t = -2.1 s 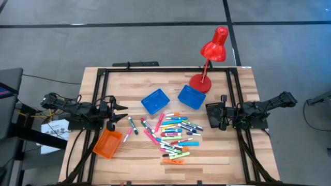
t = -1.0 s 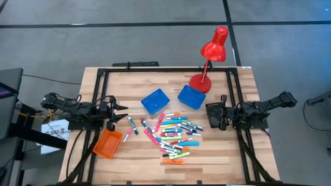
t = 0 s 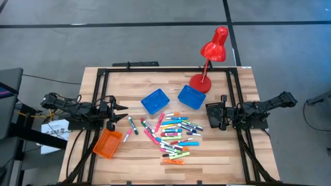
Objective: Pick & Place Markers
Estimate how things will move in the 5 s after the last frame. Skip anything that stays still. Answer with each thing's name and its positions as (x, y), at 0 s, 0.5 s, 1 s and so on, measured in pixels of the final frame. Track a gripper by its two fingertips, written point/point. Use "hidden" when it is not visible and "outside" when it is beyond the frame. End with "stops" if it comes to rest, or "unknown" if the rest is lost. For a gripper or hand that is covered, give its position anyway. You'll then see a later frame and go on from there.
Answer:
robot's left gripper: (129, 109)/(128, 114) (129, 109)/(128, 114) (128, 108)/(128, 114) (128, 105)/(128, 111) (143, 101)/(143, 106) (138, 111)/(138, 117) (132, 119)/(131, 126) (130, 119)/(129, 124) (131, 120)/(131, 122) (122, 128)/(123, 129) (102, 144)/(104, 145)
robot's right gripper: (207, 114)/(207, 109) (207, 113)/(207, 108) (207, 113)/(207, 108) (212, 100)/(213, 96) (206, 93)/(207, 88) (185, 94)/(186, 90) (175, 98)/(177, 91) (174, 99)/(176, 91) stops

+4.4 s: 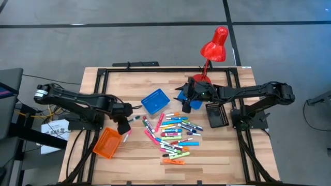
teal-capped thick marker: (131, 121) hidden hidden (115, 127) (116, 128) (119, 129) stops
orange basket: (108, 143) (109, 141) (110, 138) (114, 129) (116, 127) stops
robot's left gripper: (125, 124)/(126, 125) (105, 142)/(107, 143) (107, 145)/(109, 146) (113, 131)/(115, 132) (117, 124)/(120, 126) (128, 117)/(131, 120) (144, 112)/(145, 116) (148, 113)/(148, 119) (148, 117)/(147, 123) (146, 118)/(146, 123) (145, 120)/(145, 123)
robot's right gripper: (173, 98)/(175, 90) (173, 97)/(175, 89) (171, 93)/(173, 85) (171, 92)/(172, 84) (171, 92)/(172, 84) (171, 93)/(173, 85) (174, 102)/(175, 95) (173, 110)/(174, 103) (176, 114)/(177, 108) (175, 117)/(177, 111) (175, 117)/(176, 110)

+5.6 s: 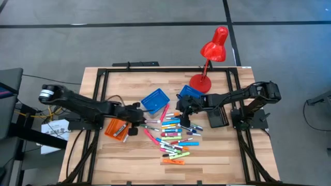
teal-capped thick marker: (121, 129) (121, 129) (121, 129) (121, 129) (121, 129) (118, 126) (117, 124) (116, 123) stops
orange basket: (118, 127) (118, 127) (118, 127) (118, 126) (119, 126) (115, 124) (114, 122) (114, 119) stops
red-capped thick marker: (151, 121) (125, 117) (120, 123) (120, 123) hidden hidden hidden hidden hidden hidden (115, 116)
green-capped thin marker: (149, 128) (149, 126) (151, 123) (151, 120) stops
pink-capped small marker: (127, 135) (127, 135) (127, 135) (127, 135) (127, 135) hidden hidden (127, 135) (129, 128) (138, 113) (147, 99)
robot's left gripper: (146, 120)/(146, 122) (119, 120)/(120, 121) (115, 126)/(117, 127) (114, 126)/(117, 128) (132, 130)/(133, 132) (124, 136)/(126, 138) (127, 130)/(129, 133) (126, 130)/(129, 134) (133, 128)/(134, 128) (151, 103)/(151, 105) (153, 97)/(153, 99)
robot's right gripper: (175, 117)/(176, 109) (175, 116)/(176, 108) (175, 116)/(176, 109) (173, 114)/(174, 107) (171, 113)/(172, 106) (171, 112)/(171, 105) (171, 110)/(172, 103) stops

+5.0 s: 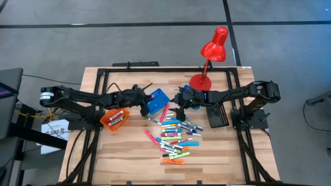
pink-capped small marker: (147, 99) (156, 105) stops
orange-capped small marker: (172, 114) (172, 114) (172, 114) (172, 114) hidden (159, 94) (157, 99) (153, 99) stops
robot's right gripper: (169, 109)/(170, 102) (170, 110)/(171, 103) (174, 115)/(174, 108) (173, 117)/(173, 112) (170, 114)/(170, 113) (158, 97)/(158, 96) (156, 100)/(156, 98) (162, 110)/(162, 108) (161, 117)/(160, 115) (160, 118)/(159, 115) (168, 121)/(166, 115)

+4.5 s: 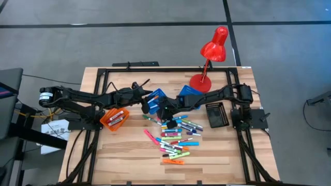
light-blue-capped thick marker: (172, 131) (172, 131) (172, 131) (172, 131) (172, 131) (172, 131) (172, 131) (167, 131) (150, 130) (144, 128) (144, 128)
robot's right gripper: (160, 118)/(159, 115) (168, 121)/(166, 115) (175, 122)/(174, 117) (186, 129)/(187, 124) (191, 139)/(192, 134) (190, 135)/(191, 131) (190, 136)/(190, 132) (183, 134)/(183, 133) (166, 117)/(166, 116) (158, 103)/(158, 102) (153, 99)/(153, 98)

